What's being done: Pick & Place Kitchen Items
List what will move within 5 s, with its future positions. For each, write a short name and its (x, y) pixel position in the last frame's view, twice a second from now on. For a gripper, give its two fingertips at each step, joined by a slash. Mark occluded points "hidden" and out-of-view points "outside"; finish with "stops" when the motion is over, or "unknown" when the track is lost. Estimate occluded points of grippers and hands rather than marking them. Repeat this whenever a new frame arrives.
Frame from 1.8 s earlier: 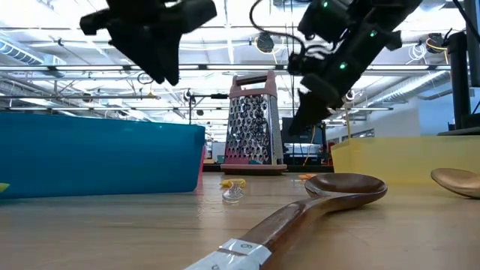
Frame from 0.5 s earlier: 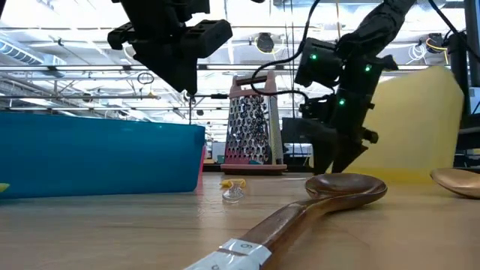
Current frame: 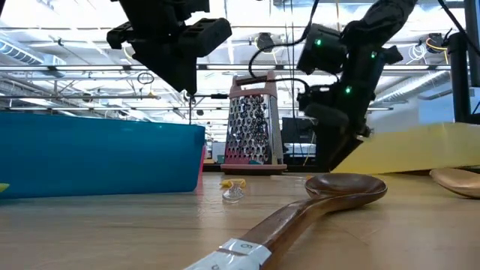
orange spatula with clear handle: (299, 177) (299, 177) (294, 171) (289, 166) (281, 156) (262, 128) (259, 117) (254, 107) (250, 101) (246, 93) (247, 94)
robot's left gripper: (181, 91)/(192, 94) (183, 92)/(194, 94) (187, 92)/(198, 94) (188, 92)/(199, 94) (188, 92)/(199, 94) (211, 89)/(221, 91) (255, 76)/(264, 75) (250, 92)/(259, 91) (249, 110)/(256, 107) (247, 119)/(253, 118) (248, 119)/(252, 118)
robot's right gripper: (316, 172)/(328, 172) (315, 172)/(326, 172) (317, 189)/(329, 187) (316, 187)/(318, 187) (305, 169)/(305, 169) (290, 145)/(290, 145) (294, 137)/(293, 137) (287, 128)/(286, 128) (285, 125)/(284, 125) (279, 116)/(278, 117) (281, 119)/(279, 119)

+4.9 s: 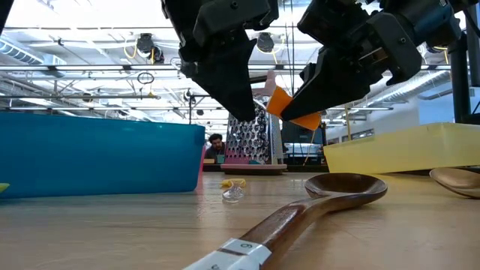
orange spatula with clear handle: (248, 94) (241, 94) (234, 96) (224, 86) (221, 78) (221, 78) (222, 79) (221, 79) (175, 57) (121, 43) (107, 34)
yellow plastic bin: (408, 149) (408, 149) (408, 149) (408, 149) (408, 149) (405, 154) (360, 160) (354, 160) stops
robot's left gripper: (247, 119)/(253, 118) (251, 118)/(251, 118) (243, 121)/(243, 121) (232, 111)/(233, 111) (232, 102)/(232, 102) (232, 102)/(232, 102) (232, 102)/(233, 102) (232, 103)/(232, 103) (196, 82)/(197, 82) (111, 75)/(111, 75) (101, 60)/(101, 60)
robot's right gripper: (281, 119)/(280, 119) (282, 122)/(281, 122) (284, 124)/(280, 123) (346, 113)/(337, 113) (376, 96)/(378, 91) (404, 149)/(405, 143) (370, 158)/(370, 155) (370, 155)/(370, 152) (337, 94)/(337, 99) (335, 83)/(331, 90) (346, 79)/(339, 89)

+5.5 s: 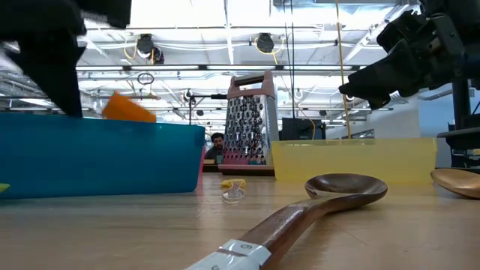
blue plastic bin: (97, 156) (97, 156) (97, 156) (97, 156) (97, 156) (97, 156) (97, 156) (97, 156) (94, 156) (86, 147) (86, 149)
robot's left gripper: (77, 122)/(77, 122) (81, 166)/(81, 166) (99, 167)/(101, 169) (118, 157)/(120, 158) (221, 80)/(224, 78) (253, 86)/(256, 83) (249, 114)/(265, 102) (242, 134)/(260, 124) (228, 167)/(246, 160) (222, 180)/(242, 172) (214, 147)/(232, 138)
robot's right gripper: (346, 80)/(339, 90) (347, 80)/(339, 90) (347, 80)/(339, 90) (347, 80)/(339, 90) (350, 78)/(342, 89) (351, 78)/(342, 88) (354, 89)/(345, 98) (360, 103)/(350, 110) (362, 93)/(351, 100) (363, 97)/(352, 105) (365, 104)/(354, 109)

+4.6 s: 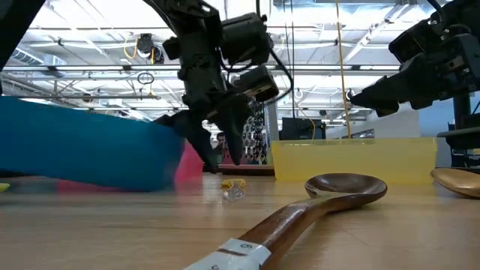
yellow spatula with clear handle: (233, 190) (233, 190) (233, 190) (233, 190) (233, 190) (233, 190) (235, 189) (237, 189) (239, 189) (231, 185) (225, 181)
blue plastic bin: (85, 146) (87, 149) (88, 153) (90, 157) (90, 157) (90, 157) (90, 152) (90, 147) (90, 142) (91, 143) (92, 150)
robot's left gripper: (217, 174)/(238, 165) (217, 134)/(233, 126) (231, 98)/(242, 91) (249, 50)/(257, 45) (233, 99)/(240, 96) (248, 141)/(264, 131) (209, 181)/(227, 176) (228, 182)/(249, 175) (230, 188)/(252, 182) (233, 192)/(244, 190) (241, 190)/(241, 190)

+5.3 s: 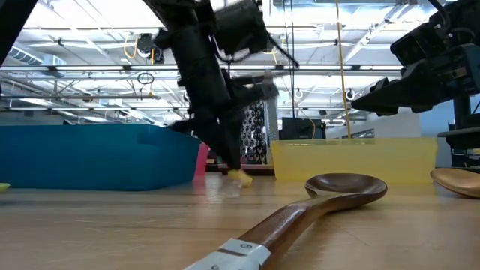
yellow spatula with clear handle: (235, 183) (217, 149) (199, 116) (176, 81) (138, 127) hidden hidden hidden hidden hidden hidden
robot's left gripper: (239, 169)/(240, 168) (241, 131)/(241, 131) (215, 67)/(215, 67) (187, 36)/(187, 36) (156, 91)/(156, 91) (155, 142)/(158, 143) (169, 141)/(178, 143) (218, 122)/(227, 123) (219, 118)/(228, 119) stops
robot's right gripper: (366, 107)/(354, 111) (366, 109)/(355, 114) (366, 110)/(355, 115) (367, 110)/(355, 115) (367, 110)/(355, 115) (367, 112)/(356, 116) (374, 129)/(363, 132) (395, 126)/(380, 132) outside outside outside

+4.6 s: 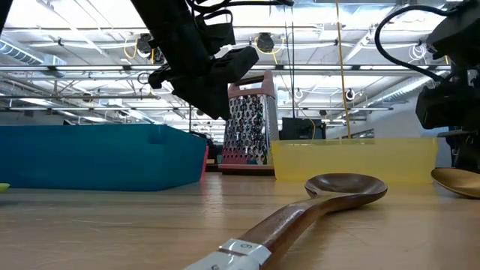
red spatula with clear handle: hidden hidden hidden hidden hidden hidden hidden hidden hidden (312, 109) (299, 113)
robot's left gripper: (221, 118)/(230, 118) (221, 118)/(230, 118) (220, 118)/(230, 118) (221, 118)/(230, 118) (221, 118)/(230, 118) (221, 118)/(230, 118) (221, 118)/(230, 118) (221, 118)/(230, 118) (222, 117)/(231, 117) (248, 102)/(258, 101) (303, 111)/(311, 112)
robot's right gripper: outside outside outside outside outside outside outside outside outside (352, 81)/(352, 81) (343, 85)/(343, 85)

